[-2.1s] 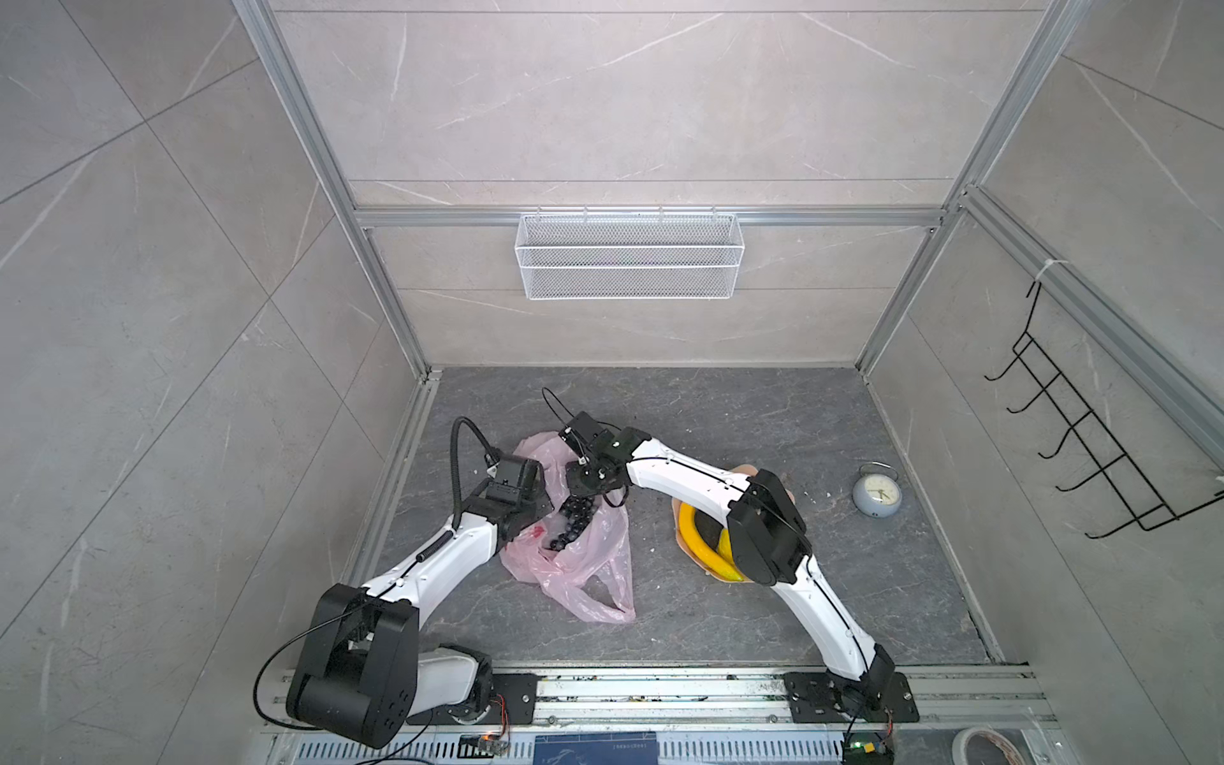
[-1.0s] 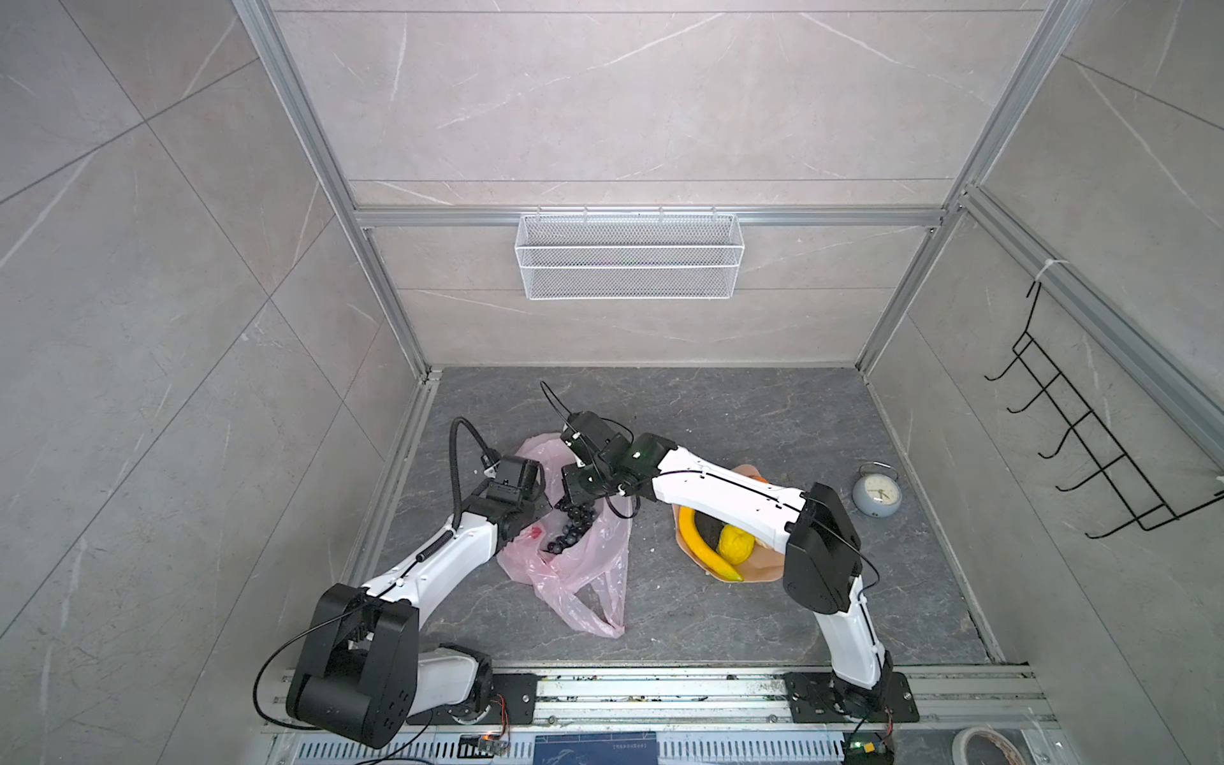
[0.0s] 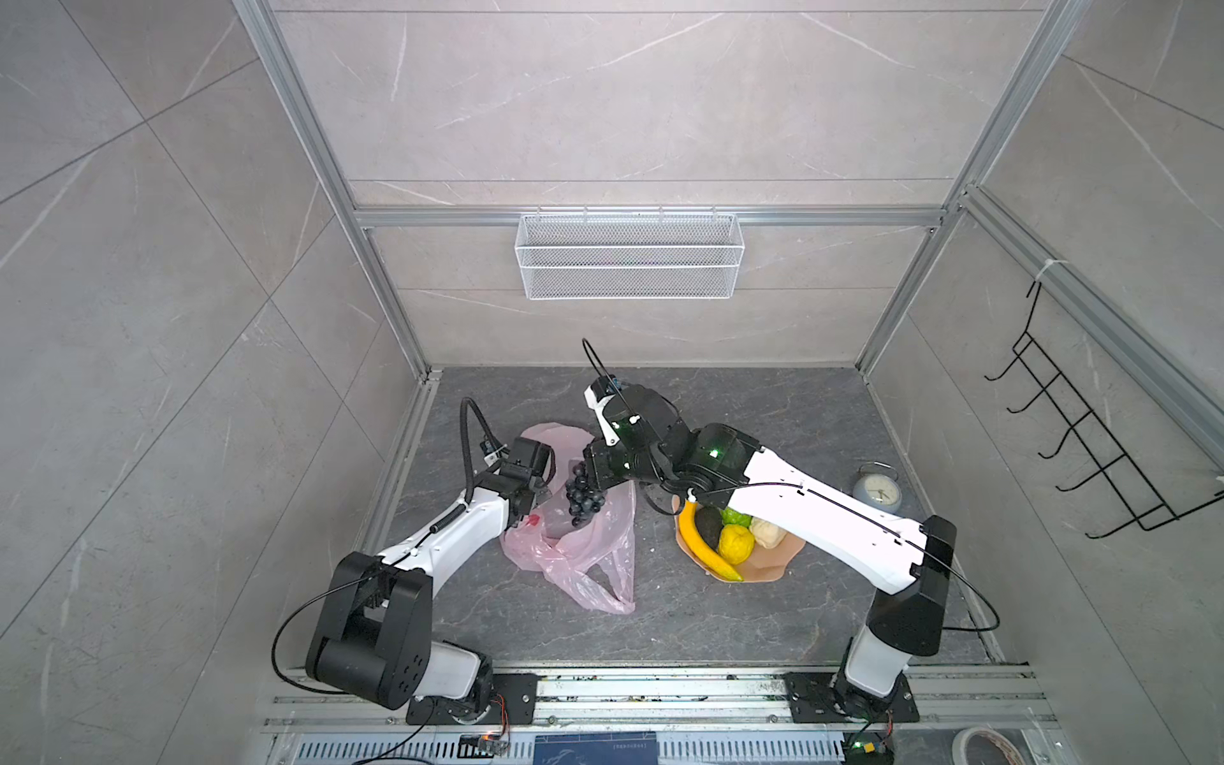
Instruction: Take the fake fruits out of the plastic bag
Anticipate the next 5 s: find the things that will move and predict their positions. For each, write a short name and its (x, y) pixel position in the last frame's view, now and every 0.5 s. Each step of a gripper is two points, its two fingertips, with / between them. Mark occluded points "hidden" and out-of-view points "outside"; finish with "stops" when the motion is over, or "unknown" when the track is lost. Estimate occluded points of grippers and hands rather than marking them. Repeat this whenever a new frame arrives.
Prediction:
dark grape bunch: (583, 495) (656, 488) (729, 480) (759, 539) (765, 547) (771, 549) (769, 544) (759, 536) (749, 531) stops
pink plastic bag: (572, 518) (571, 517) (570, 516) (570, 516) (570, 516) (570, 516) (570, 516) (570, 516) (573, 511) (590, 483) (657, 412)
left gripper: (541, 484)/(547, 490) (540, 484)/(546, 490) (539, 484)/(545, 490) (539, 484)/(545, 490) (539, 484)/(545, 490) (539, 486)/(545, 492) (539, 488)/(545, 493) (539, 488)/(545, 493) (543, 479)/(549, 485) (562, 436)/(567, 443) (626, 363)/(627, 372)
right gripper: (585, 465)/(593, 472) (659, 463)/(665, 472) (732, 461)/(736, 472) (771, 514)/(775, 526) (763, 528)/(769, 537) (760, 529)/(770, 532) (745, 513)/(754, 511) (730, 507)/(740, 505) (725, 495)/(735, 499) (743, 476)/(747, 499) (780, 490)/(780, 521)

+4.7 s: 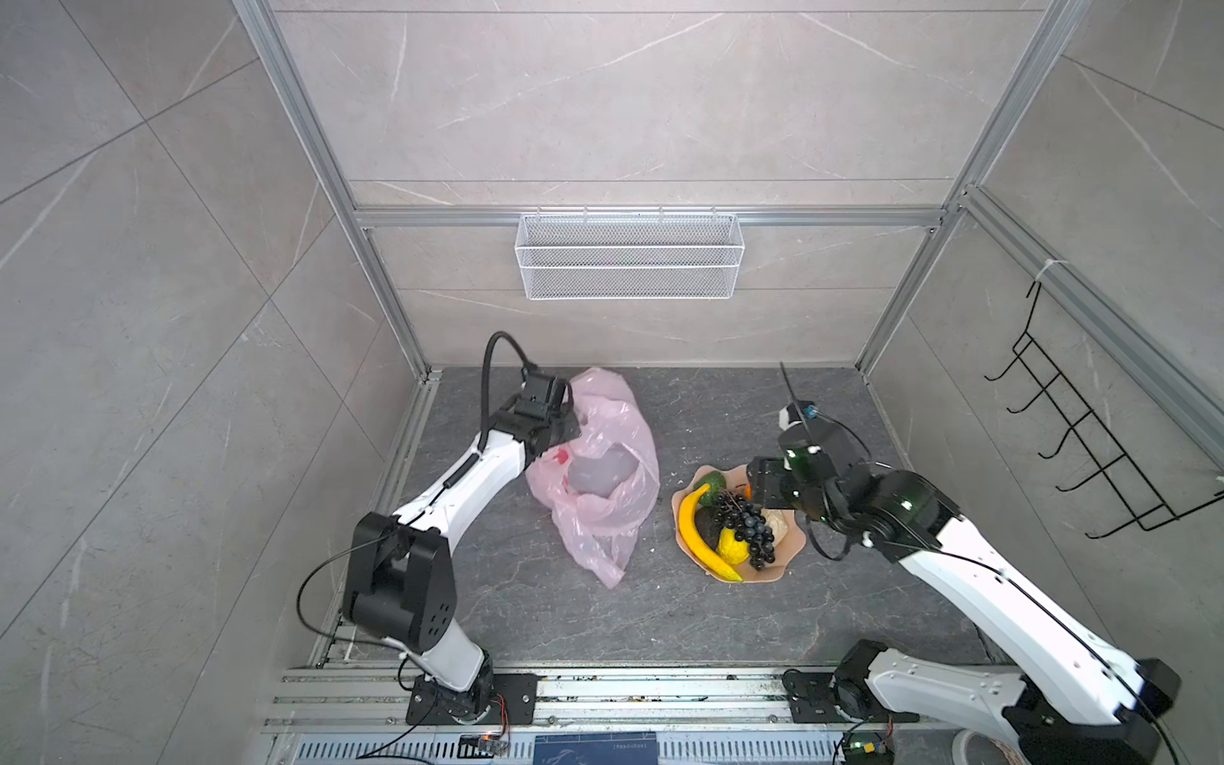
dark grape bunch: (748, 530) (748, 530) (748, 530) (748, 530) (748, 530) (748, 530) (751, 532) (742, 537) (709, 540) (673, 543) (652, 545)
pink plastic bag: (597, 472) (679, 399) (685, 424) (688, 421) (687, 418) (687, 417) (687, 417) (684, 415) (680, 413) stops
peach scalloped bowl: (738, 524) (738, 524) (738, 524) (738, 524) (738, 524) (738, 524) (742, 526) (734, 531) (699, 534) (662, 538) (641, 541)
yellow banana: (702, 539) (702, 539) (702, 539) (702, 539) (702, 539) (702, 539) (704, 541) (693, 544) (657, 547) (622, 550) (600, 553)
yellow lemon: (734, 545) (734, 545) (734, 545) (734, 545) (734, 545) (734, 545) (737, 548) (726, 553) (692, 556) (659, 560) (639, 562)
dark avocado: (708, 526) (708, 526) (708, 526) (708, 526) (708, 526) (708, 526) (712, 527) (705, 531) (671, 536) (636, 542) (616, 545)
dark green fruit: (712, 488) (712, 488) (712, 488) (712, 488) (712, 488) (712, 488) (718, 488) (713, 491) (678, 495) (643, 500) (622, 503)
bumpy light green fruit: (734, 509) (734, 509) (734, 509) (734, 509) (734, 509) (734, 509) (740, 512) (734, 517) (700, 520) (665, 524) (645, 526)
orange fruit: (757, 492) (757, 492) (757, 492) (757, 492) (757, 492) (757, 492) (766, 497) (763, 504) (726, 504) (692, 506) (671, 507)
cream-coloured fruit: (771, 522) (771, 522) (771, 522) (771, 522) (771, 522) (771, 522) (775, 527) (769, 535) (736, 534) (700, 536) (679, 537)
left gripper: (570, 419)/(574, 426) (649, 350)/(648, 359) (665, 369)/(662, 382) (651, 378)/(646, 405) (674, 488)/(669, 513) (690, 516)/(686, 534) (698, 520)/(695, 533) (686, 524)/(682, 533) (646, 529)/(643, 539) (607, 537)/(604, 546) (578, 531)/(578, 545)
right gripper: (750, 469)/(752, 499) (791, 500)/(791, 530) (794, 509)/(794, 540) (798, 514)/(798, 544) (800, 521)/(800, 552) (799, 523)/(799, 554) (799, 524)/(799, 555) (798, 524)/(798, 555) (794, 522)/(794, 552) (790, 516)/(789, 547) (792, 510)/(789, 541)

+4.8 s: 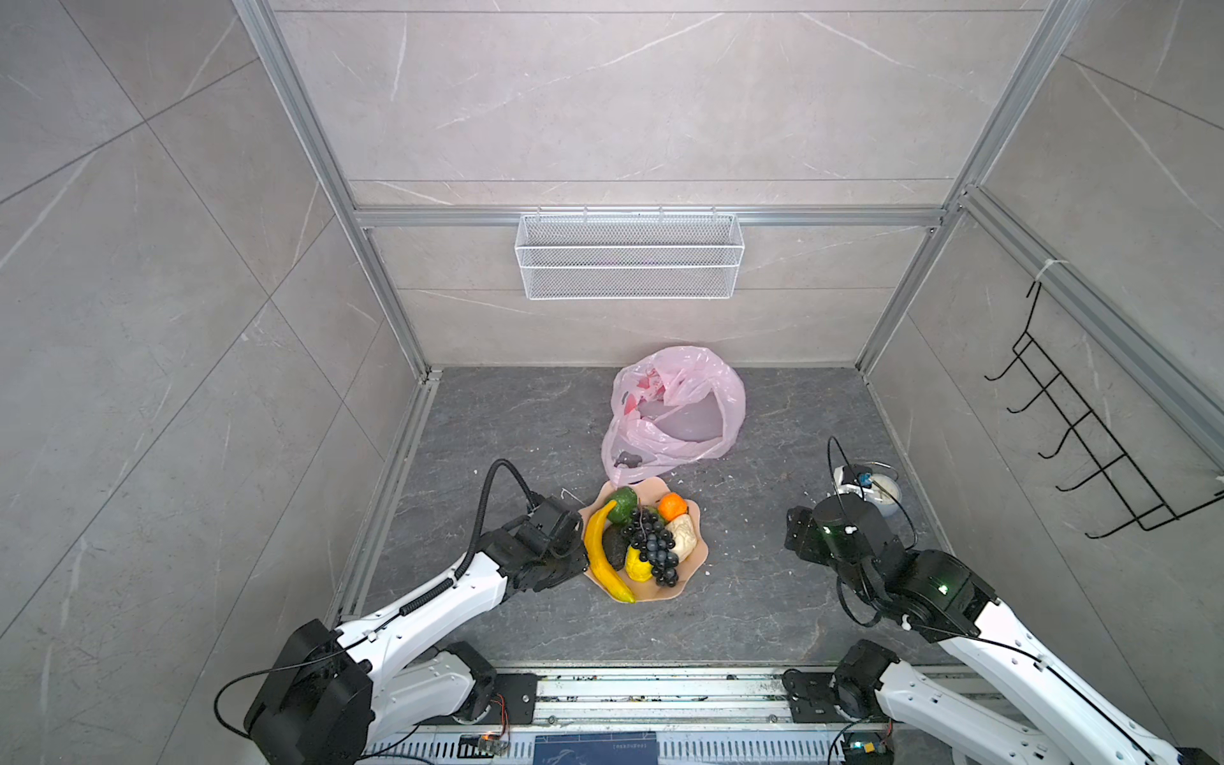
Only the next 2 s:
left gripper: (583, 541)/(581, 551) (570, 517)/(573, 535) (553, 490)/(560, 516) (486, 470)/(516, 478) (478, 492)/(509, 492)
right gripper: (788, 513)/(786, 543) (798, 505)/(794, 537) (805, 495)/(798, 526) (796, 463)/(794, 490) (769, 482)/(769, 507)

